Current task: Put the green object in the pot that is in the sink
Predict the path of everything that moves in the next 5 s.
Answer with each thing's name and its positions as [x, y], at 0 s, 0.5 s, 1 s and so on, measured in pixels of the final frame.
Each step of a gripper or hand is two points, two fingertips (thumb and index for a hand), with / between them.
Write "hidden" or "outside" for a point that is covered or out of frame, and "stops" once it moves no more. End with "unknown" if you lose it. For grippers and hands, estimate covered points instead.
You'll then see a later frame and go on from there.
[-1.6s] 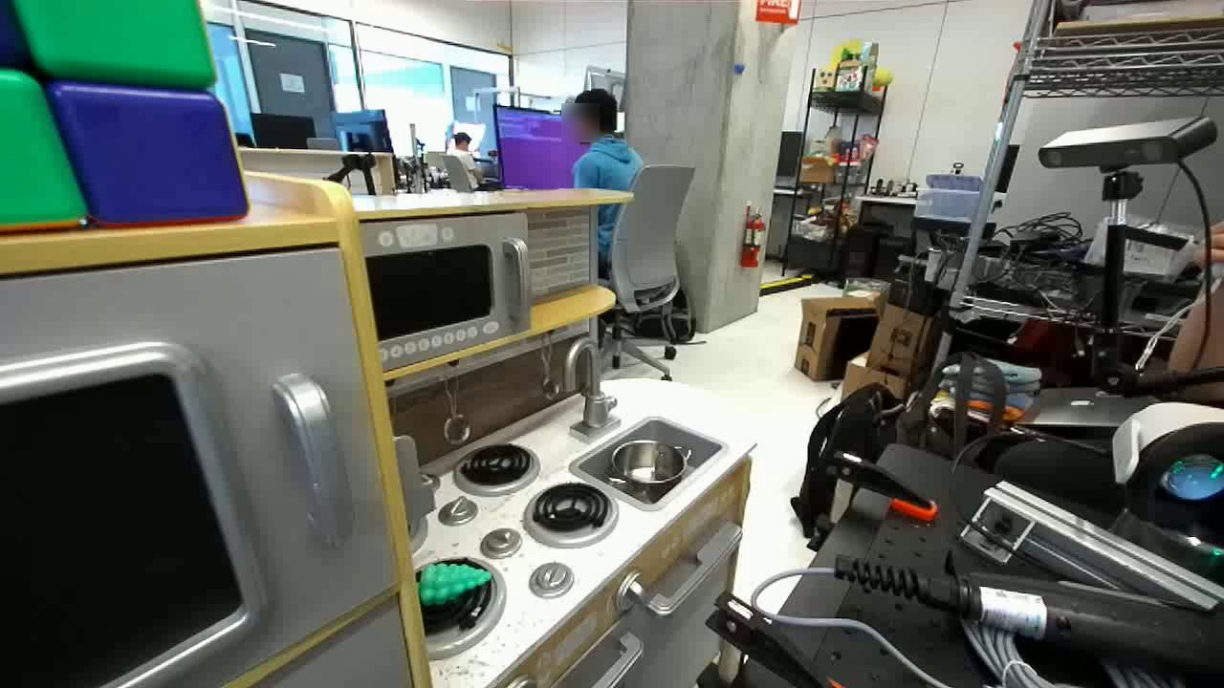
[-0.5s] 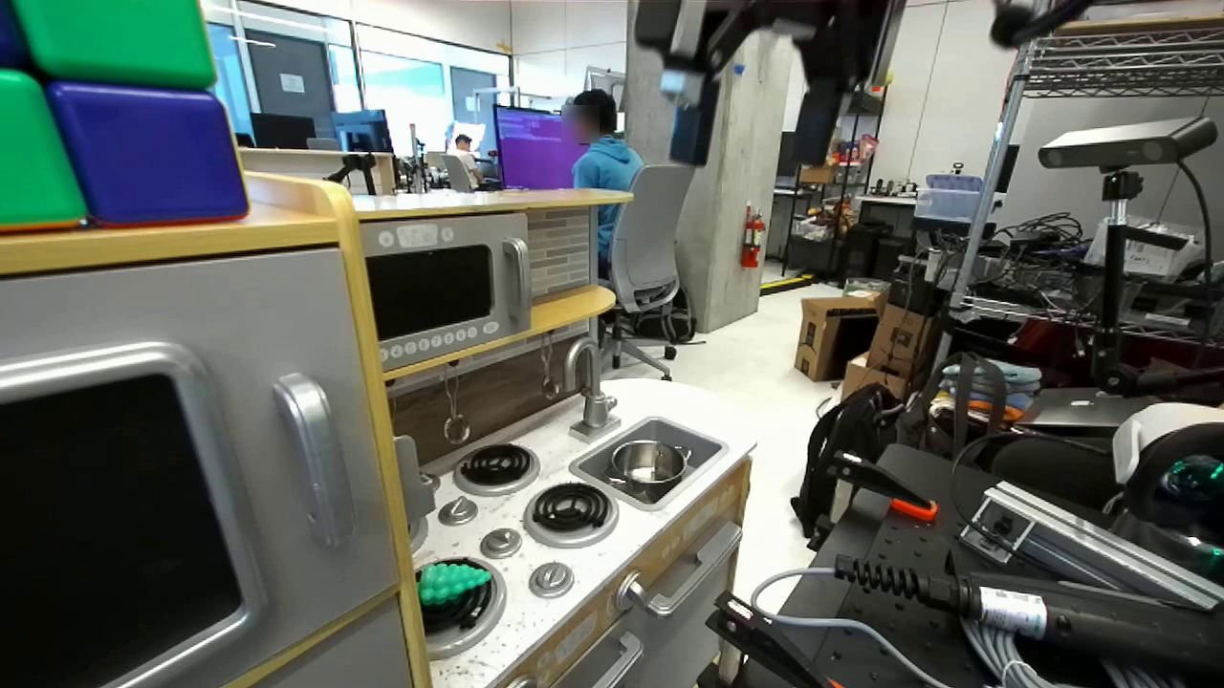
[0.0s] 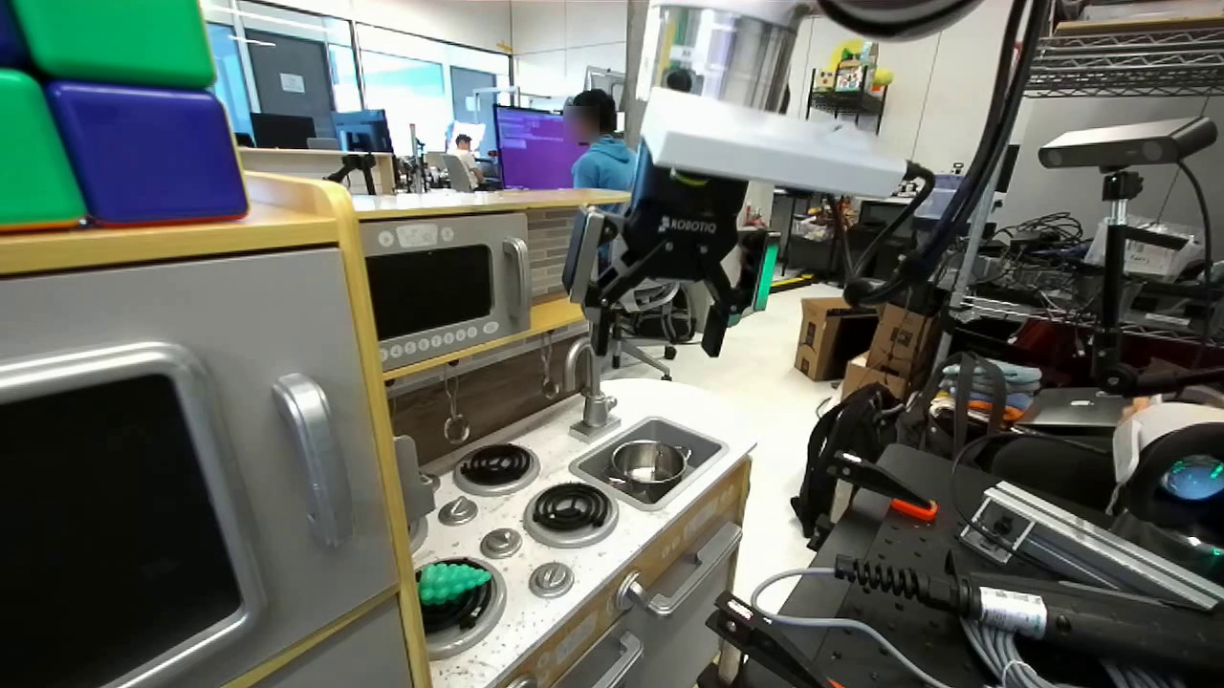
human hand: outside outside [1200, 267]/[1168, 289] [1196, 281]/[1164, 304] [1188, 328]/[1161, 351] [1156, 330]/[1131, 356] [1147, 332]/[1113, 347] [1093, 331]/[1061, 343] [1123, 364]/[1092, 375] [1112, 400]/[1088, 420] [1097, 430]/[1076, 452]
gripper: [704, 350]/[603, 349] [714, 369]/[616, 378] [782, 365]/[714, 399] [805, 337]/[776, 377] [786, 337]/[761, 376] [677, 356]/[653, 400] [636, 367]/[610, 409] [598, 374]/[604, 420] [580, 372]/[598, 415] [552, 385]/[575, 436] [516, 439]/[528, 497]

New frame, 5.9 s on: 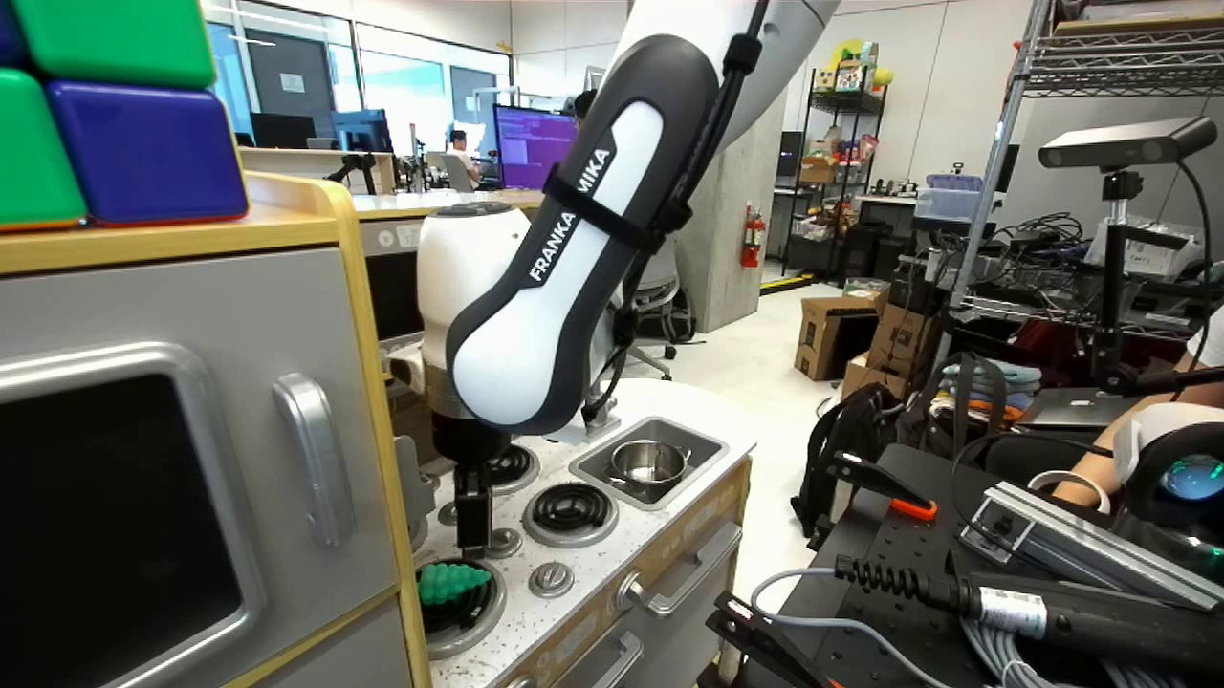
green toy grapes: [451, 583] [451, 583] [451, 583] [451, 583] [451, 583] [451, 580] [456, 566] [472, 538] [547, 494] [622, 450] [657, 436]
human hand: [1081, 480]/[1058, 499] [1090, 484]/[1067, 503] outside outside outside outside outside [1159, 344]/[1130, 352] outside outside outside
gripper: [475, 495]/[475, 553] [458, 506]/[458, 564] [461, 513]/[462, 571] [461, 532]/[458, 594] [455, 544]/[451, 609] [444, 542]/[440, 605] [442, 566]/[439, 598] [473, 512]/[465, 540] [582, 452]/[571, 473] [622, 440]/[605, 455] [665, 429]/[645, 438]

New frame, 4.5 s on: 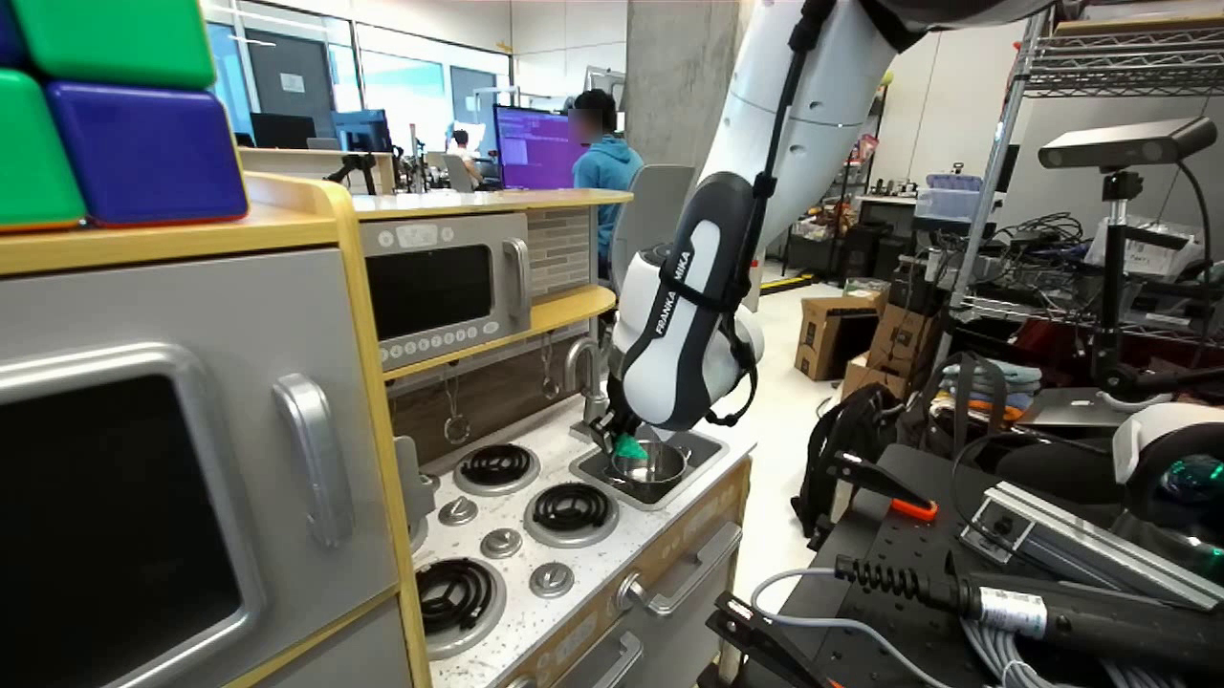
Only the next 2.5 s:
green toy grapes: [627, 447] [660, 435] [645, 441] [645, 456] [646, 467] [642, 473]
gripper: [625, 439]/[608, 453] [666, 429]/[646, 438] [652, 440]/[632, 447] [653, 453]/[632, 460] [656, 458]/[632, 466] [634, 457]/[591, 473]

